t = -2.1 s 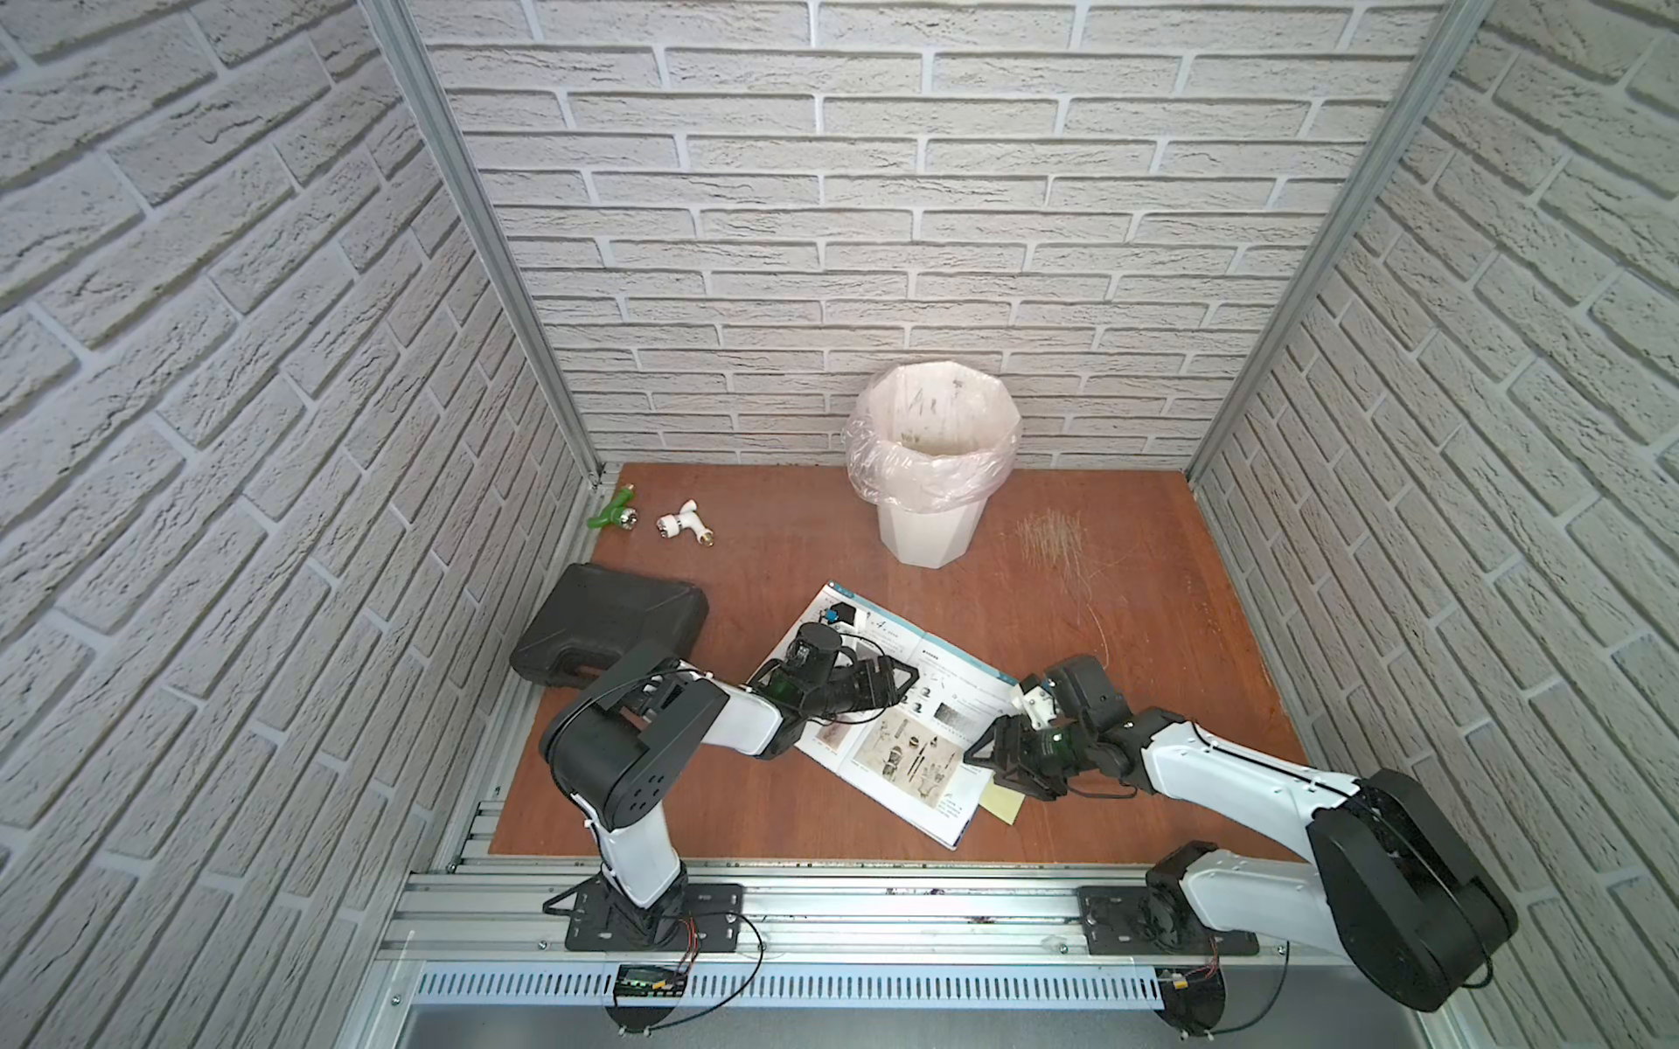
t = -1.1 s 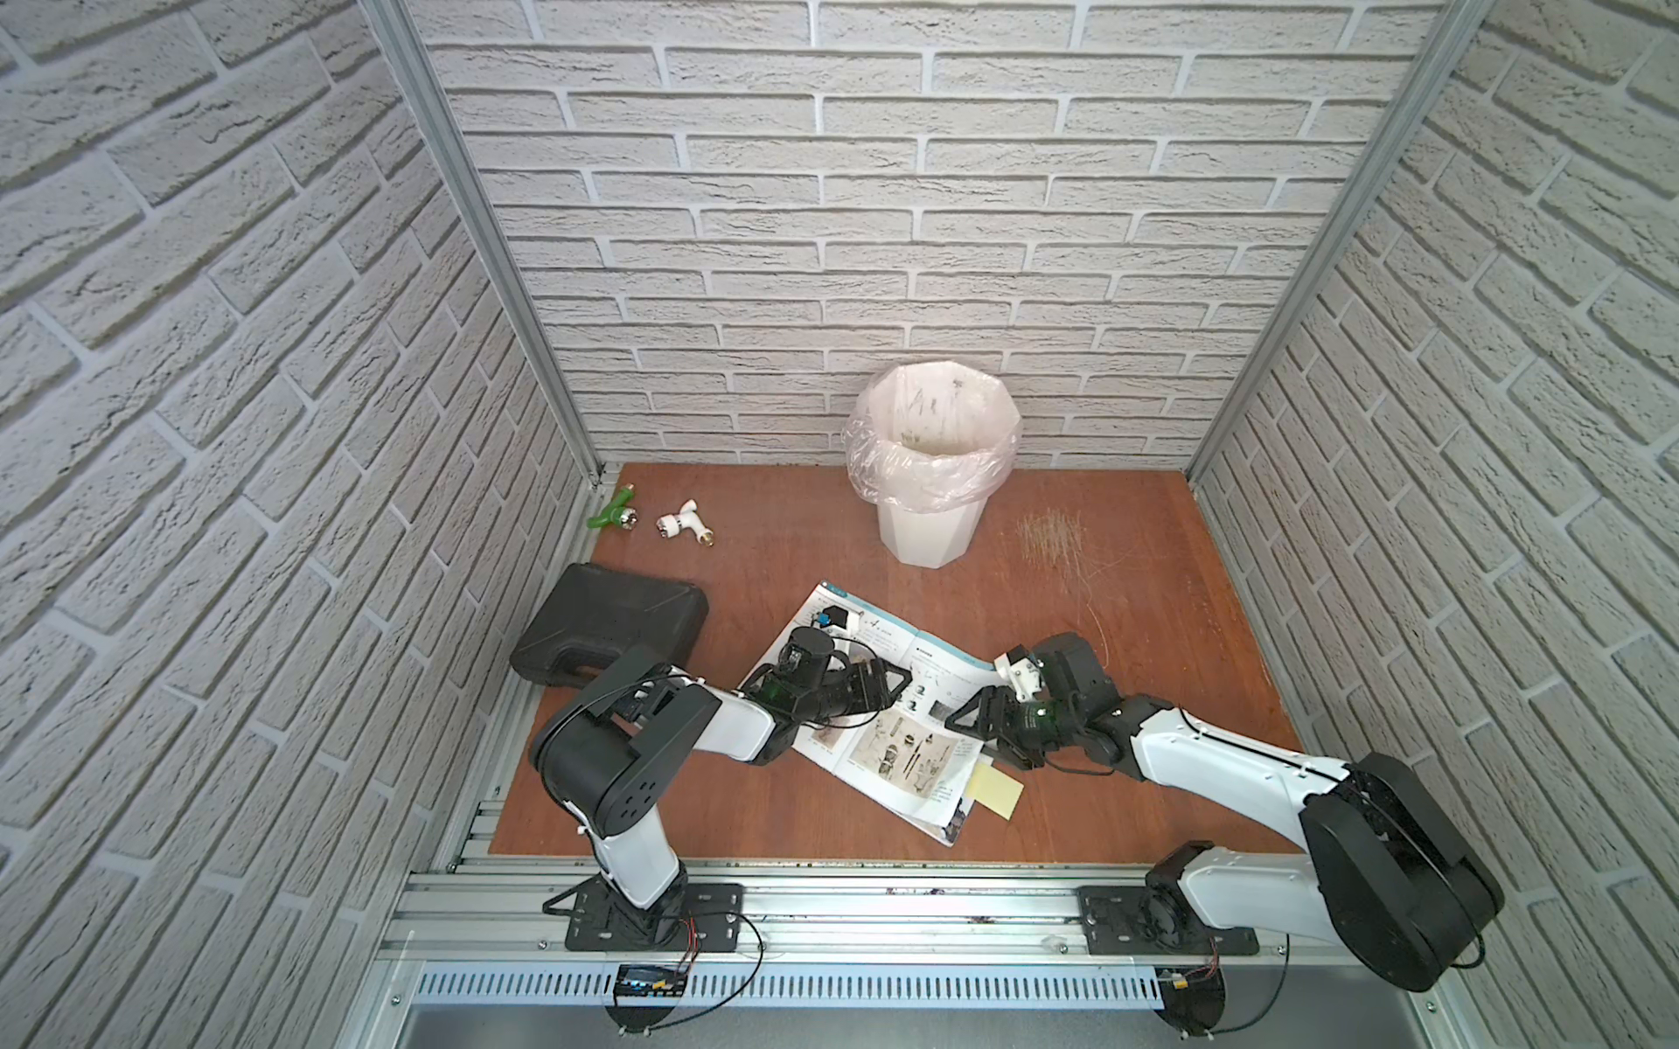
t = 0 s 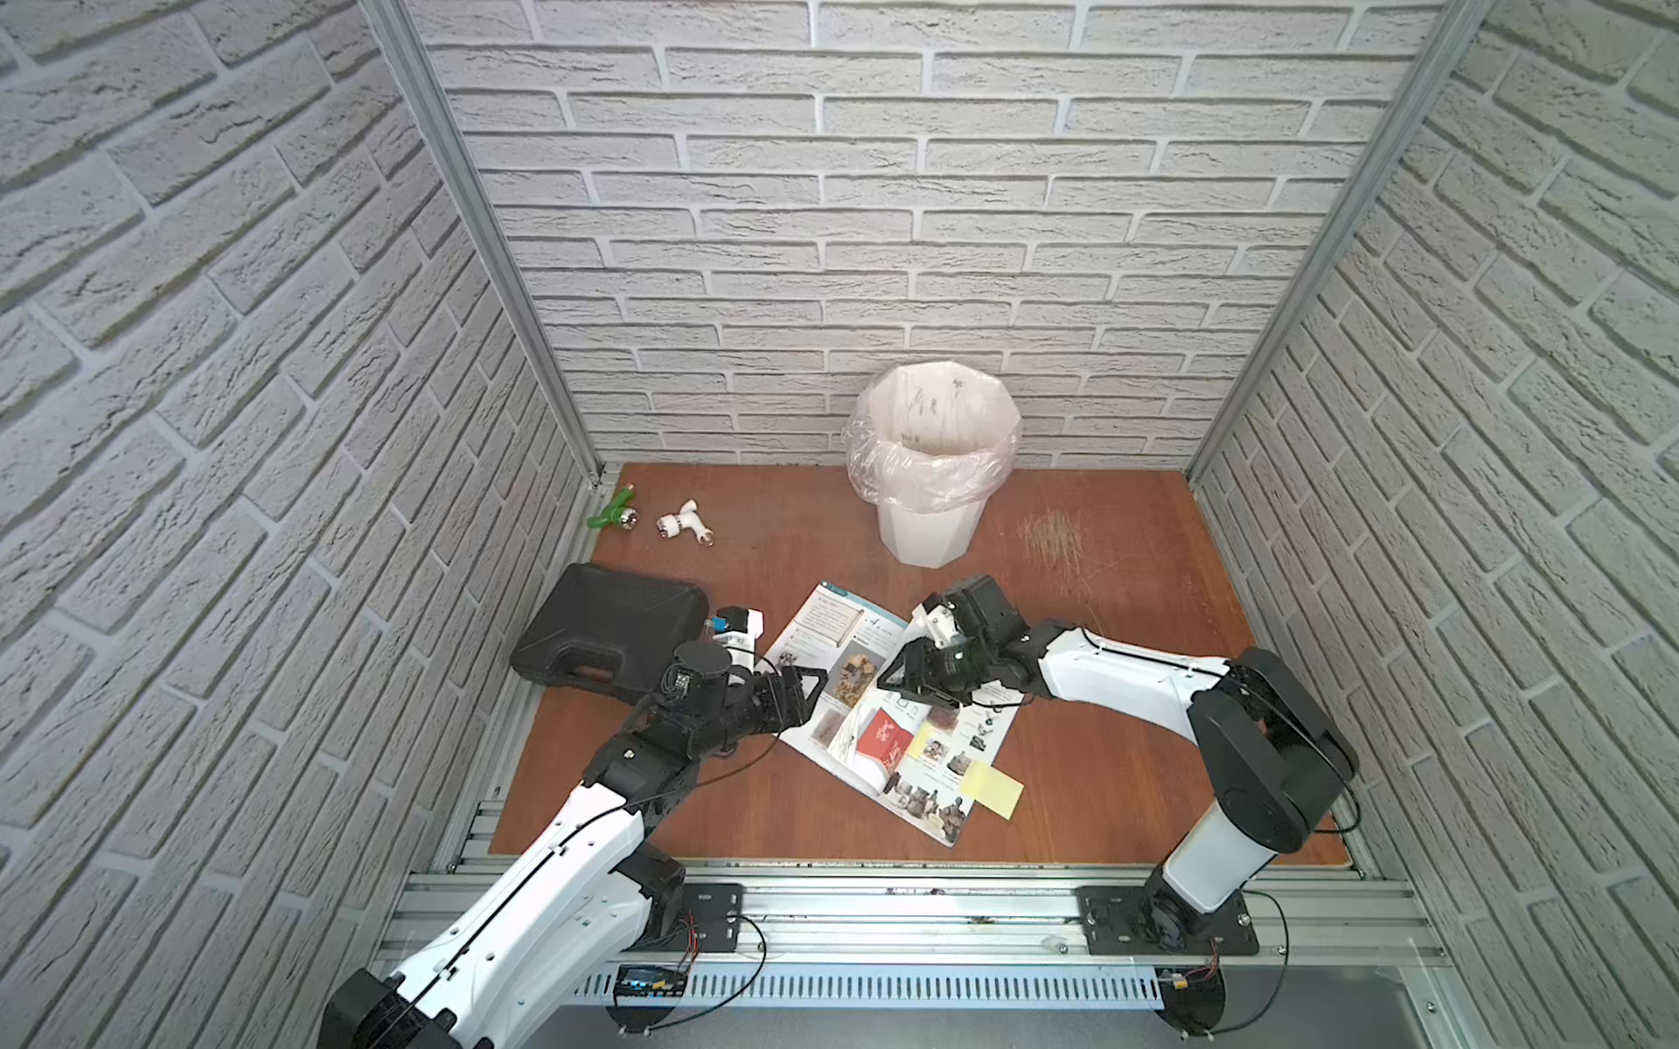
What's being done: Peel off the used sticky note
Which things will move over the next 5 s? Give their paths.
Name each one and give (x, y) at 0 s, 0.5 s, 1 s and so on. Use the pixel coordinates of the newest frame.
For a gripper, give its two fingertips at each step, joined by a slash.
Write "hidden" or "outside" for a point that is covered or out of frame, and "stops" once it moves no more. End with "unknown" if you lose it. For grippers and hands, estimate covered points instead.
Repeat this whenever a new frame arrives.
robot's left gripper: (783, 681)/(825, 675) (783, 687)/(825, 683) (803, 700)/(847, 700) (884, 700)/(930, 709) (855, 710)/(901, 709) (838, 711)/(882, 706) (858, 722)/(896, 725) (866, 732)/(896, 735) stops
robot's right gripper: (878, 685)/(900, 695) (828, 649)/(850, 656) (811, 644)/(832, 649) (806, 641)/(826, 646) (800, 629)/(821, 635) (836, 585)/(860, 592) (900, 678)/(926, 684) (913, 729)/(940, 738) (908, 734)/(933, 743) (897, 725)/(912, 734) (894, 719)/(895, 720)

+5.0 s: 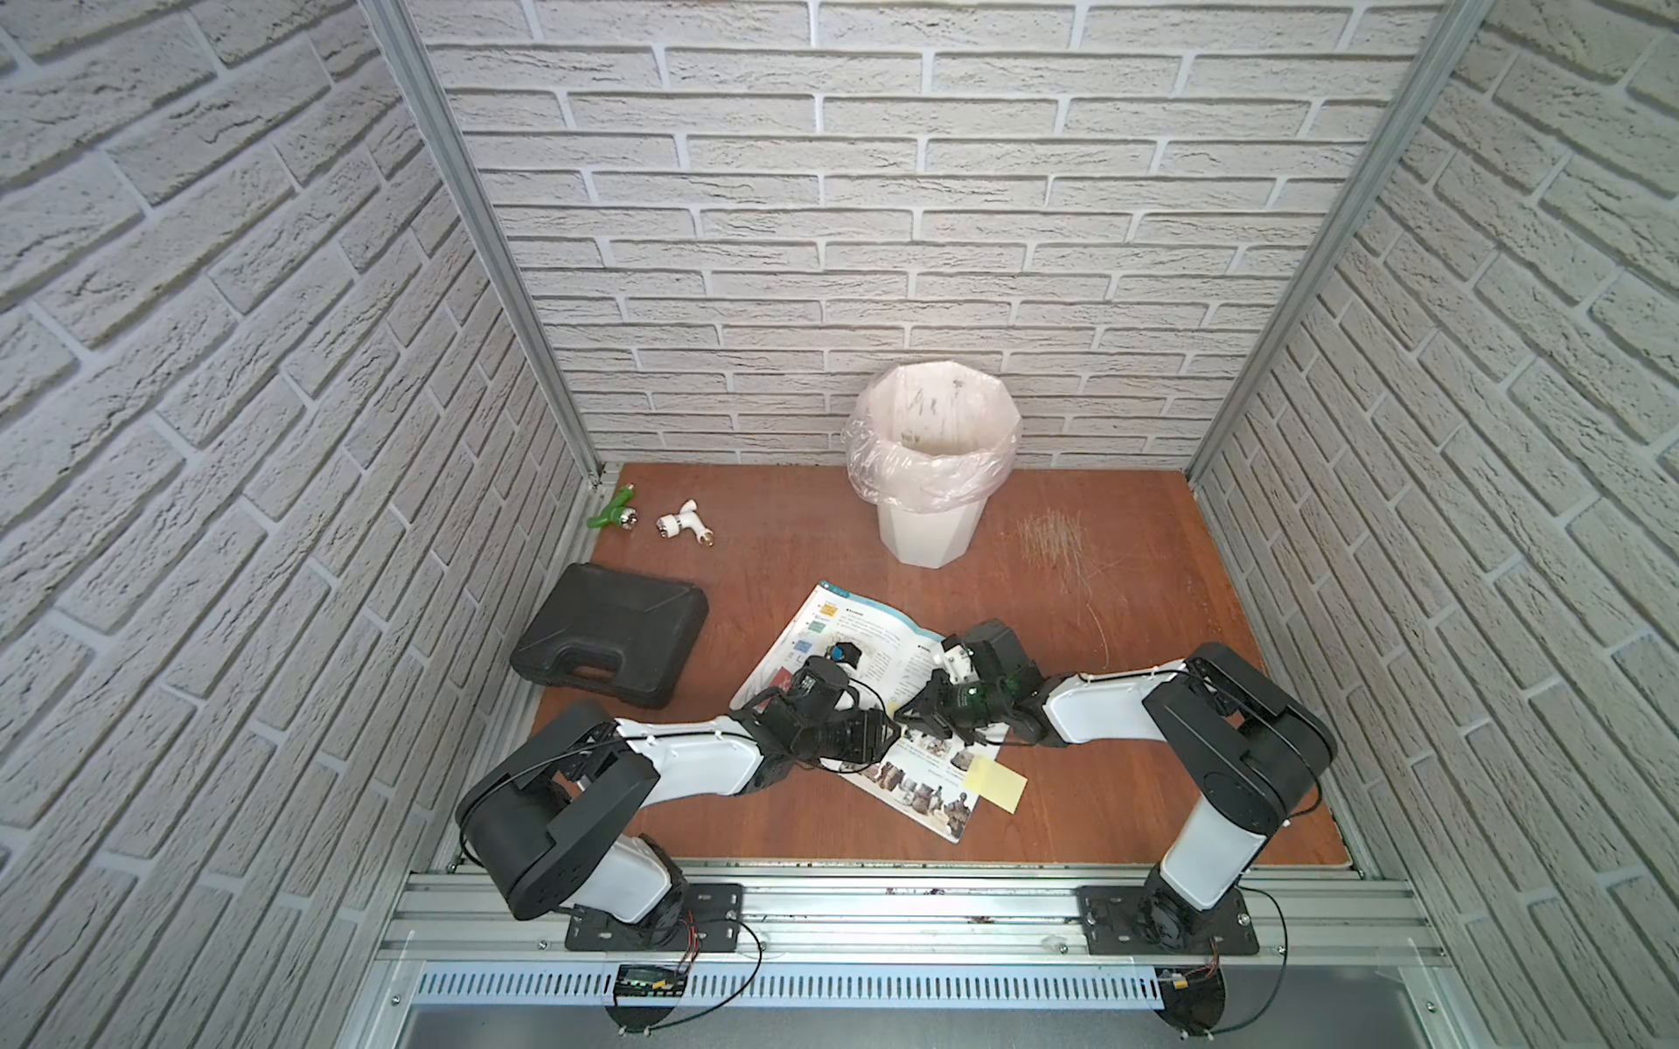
yellow sticky note: (905, 726) (899, 716) (897, 681) (904, 599) (914, 495) (912, 432) (902, 435) hidden hidden hidden hidden
robot's left gripper: (870, 730)/(898, 734) (870, 730)/(897, 733) (870, 730)/(897, 733) (868, 730)/(900, 734) (866, 728)/(906, 733) (867, 728)/(908, 733) (874, 726)/(917, 732) (904, 723)/(947, 735) (921, 733)/(963, 747) (934, 739)/(975, 754) (947, 763)/(985, 782)
robot's right gripper: (894, 719)/(895, 720) (892, 710)/(894, 711) (891, 677)/(893, 678) (905, 602)/(906, 602) (924, 480)/(926, 480) (920, 413)/(924, 415) (926, 401)/(950, 412) (963, 424)/(990, 435) (998, 569)/(1027, 578) (1007, 717)/(1034, 730) (1008, 778)/(1035, 793)

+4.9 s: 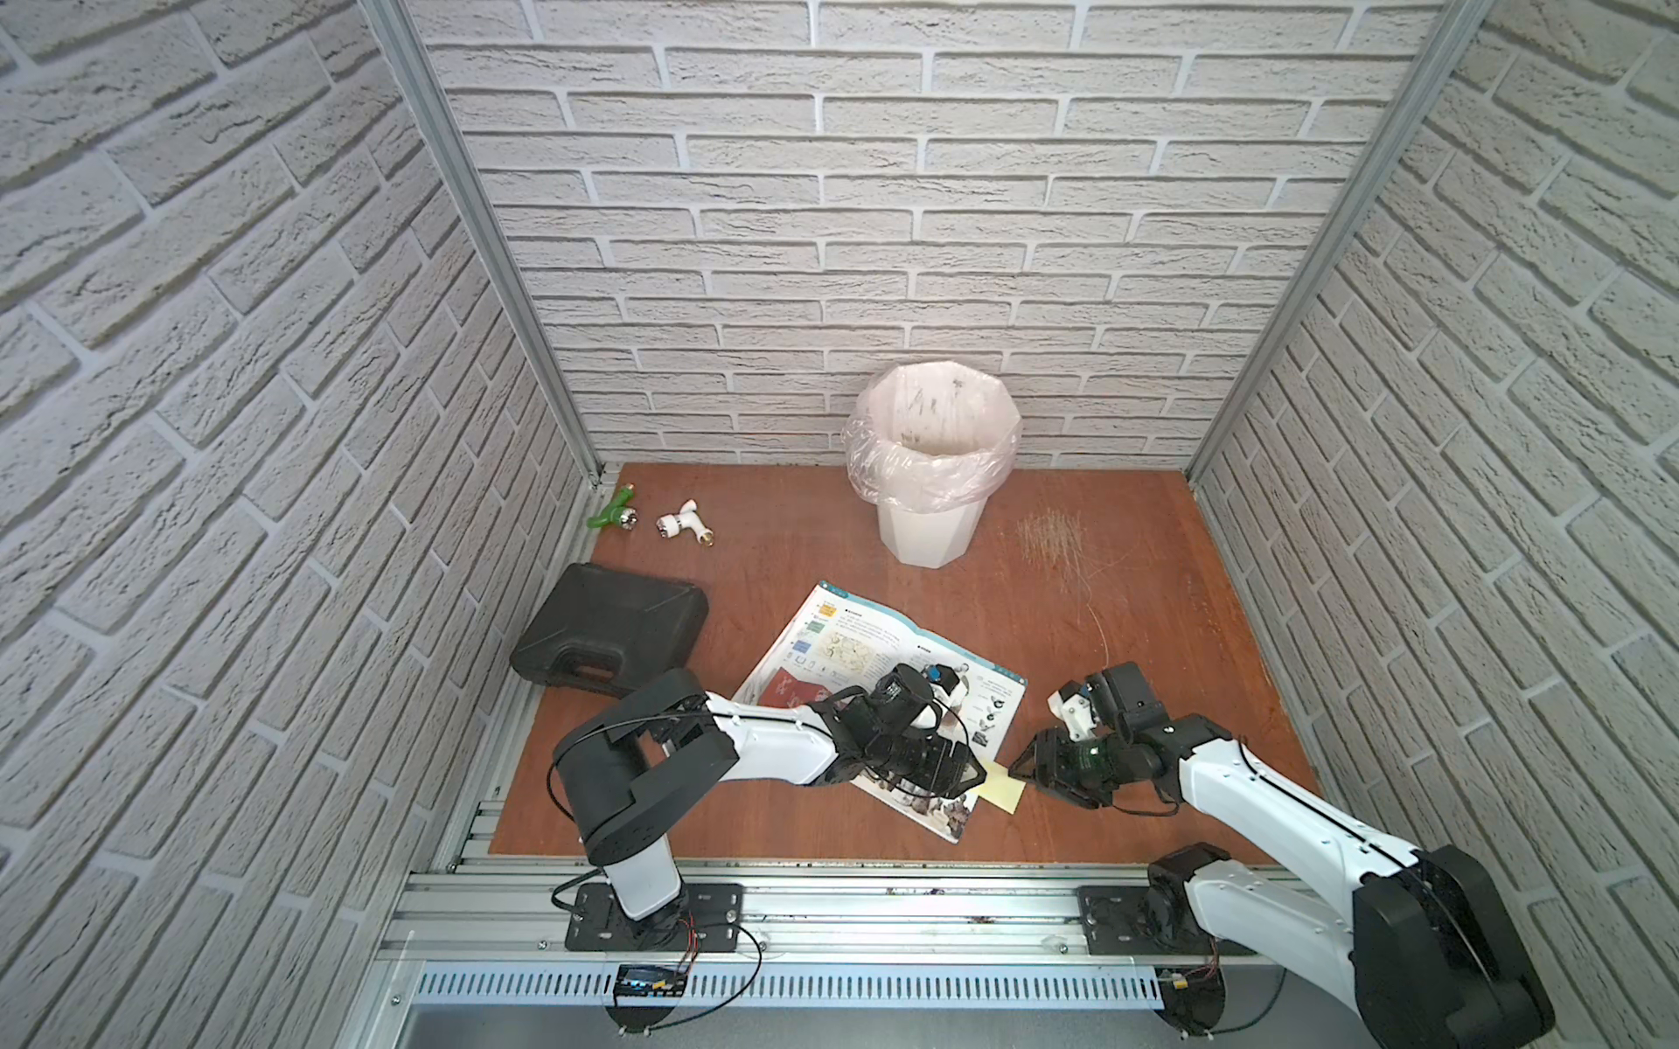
yellow sticky note: (994, 784) (994, 784) (998, 778) (1000, 771) (1002, 767) (1004, 762) (1007, 759) (1011, 755) (1014, 749) (1019, 725) (1031, 659)
robot's right gripper: (1010, 773)/(1037, 787) (991, 773)/(1011, 787) (994, 771)/(1000, 776) (995, 762)/(996, 763) (1002, 756)/(1003, 758) (1007, 748)/(1009, 750) (1013, 746)/(1014, 747) (1017, 742)/(1018, 743) (1020, 734)/(1022, 736) (1028, 713)/(1029, 715) (1036, 657)/(1037, 659)

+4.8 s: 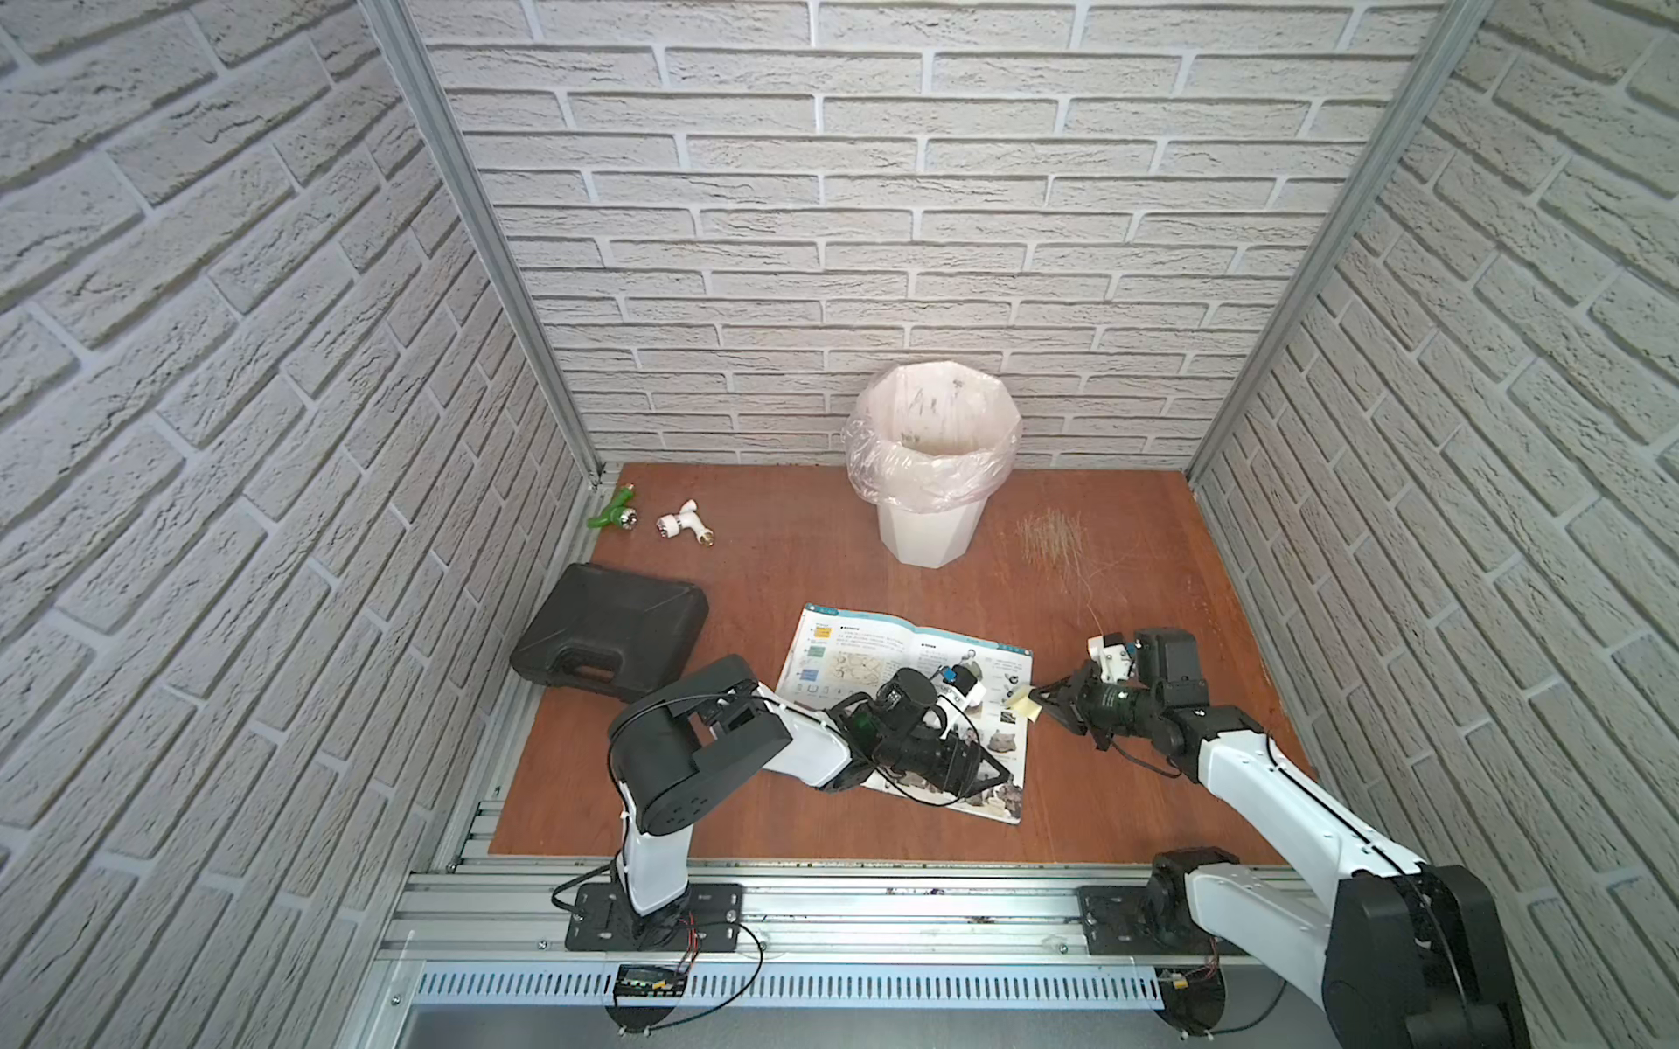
yellow sticky note: (1023, 703) (1039, 608) (1031, 488) (959, 447) (916, 422) hidden hidden hidden hidden hidden hidden
robot's left gripper: (975, 763)/(1005, 780) (959, 759)/(996, 776) (943, 720)/(983, 731) (880, 682)/(921, 686) (792, 671)/(840, 665) (744, 698)/(798, 680) (738, 710)/(797, 691) (739, 718)/(799, 701) (762, 700)/(822, 689) (824, 697)/(876, 697) (903, 705)/(951, 716)
robot's right gripper: (1030, 695)/(1032, 697) (1048, 603)/(1049, 604) (1040, 482)/(1041, 484) (950, 401)/(953, 403) (919, 410)/(944, 421) (935, 414)/(967, 428) (980, 535)/(1013, 546) (996, 686)/(1031, 699) (995, 720)/(1030, 735) (981, 699)/(1011, 716) (983, 695)/(1014, 713)

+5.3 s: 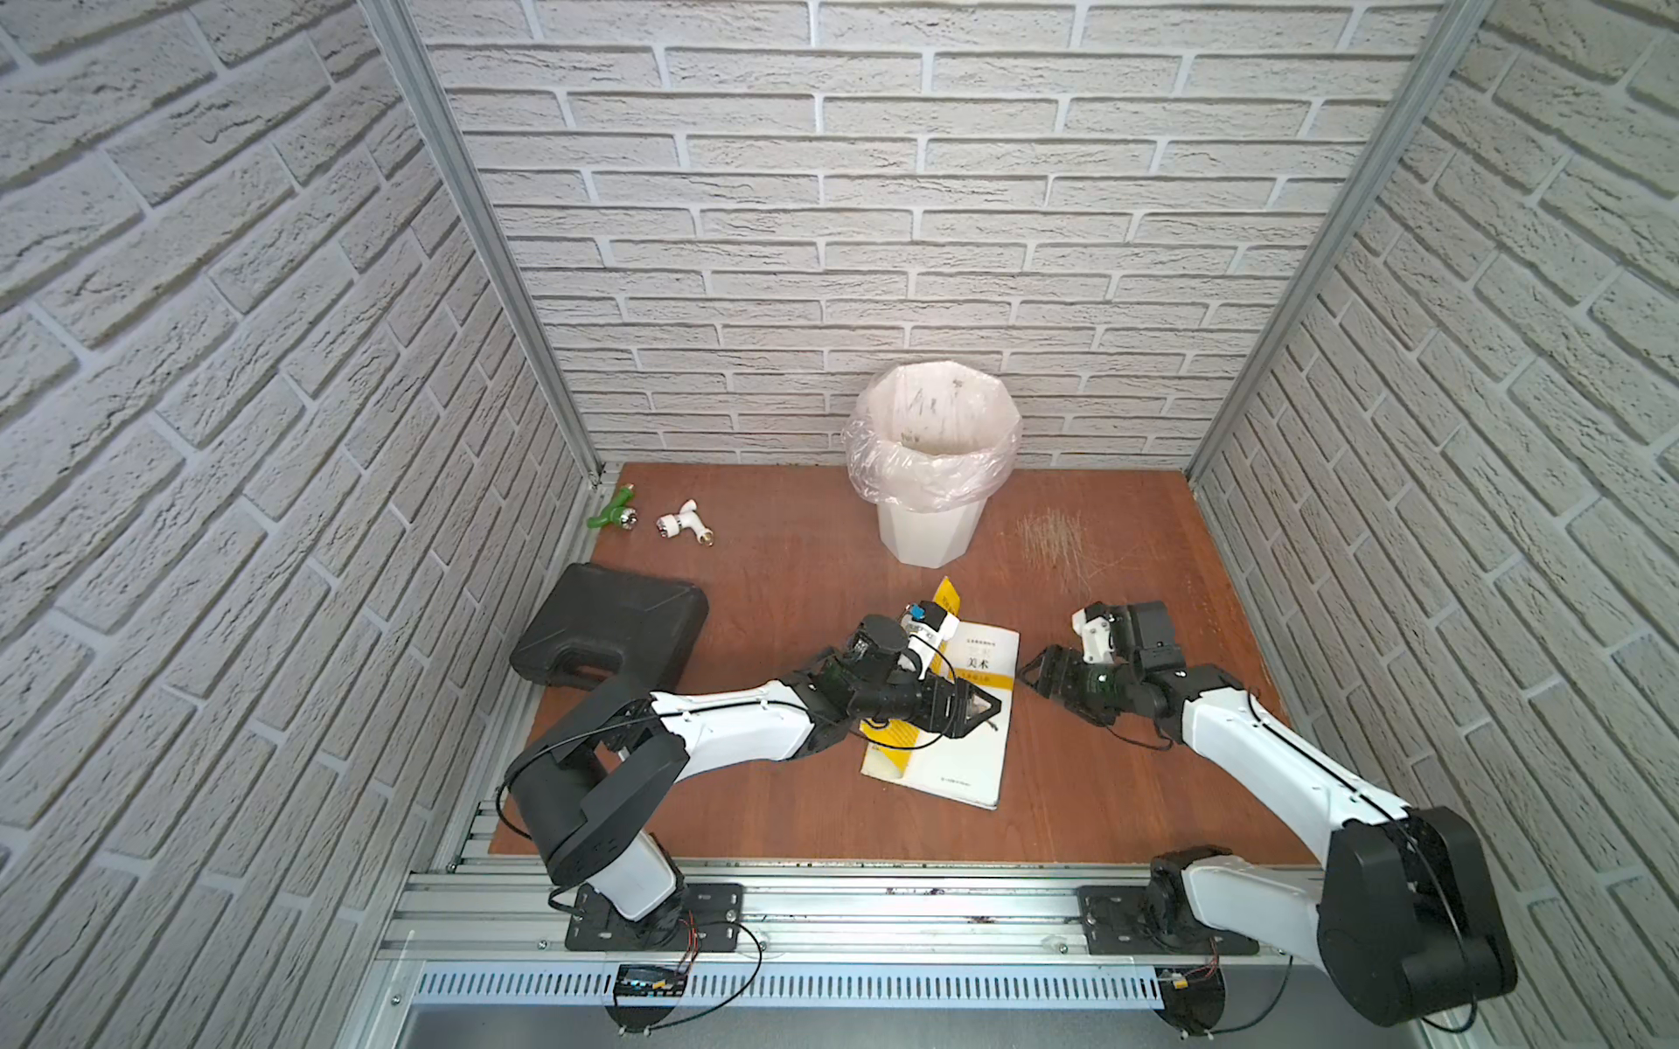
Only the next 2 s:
robot's left gripper: (954, 689)/(1000, 707) (962, 668)/(1007, 697) (847, 624)/(905, 641) (680, 621)/(755, 617) (637, 619)/(706, 617)
robot's right gripper: (1018, 677)/(1052, 696) (1054, 657)/(1092, 679) (1067, 616)/(1117, 639) (1087, 619)/(1146, 632) (1089, 613)/(1151, 621)

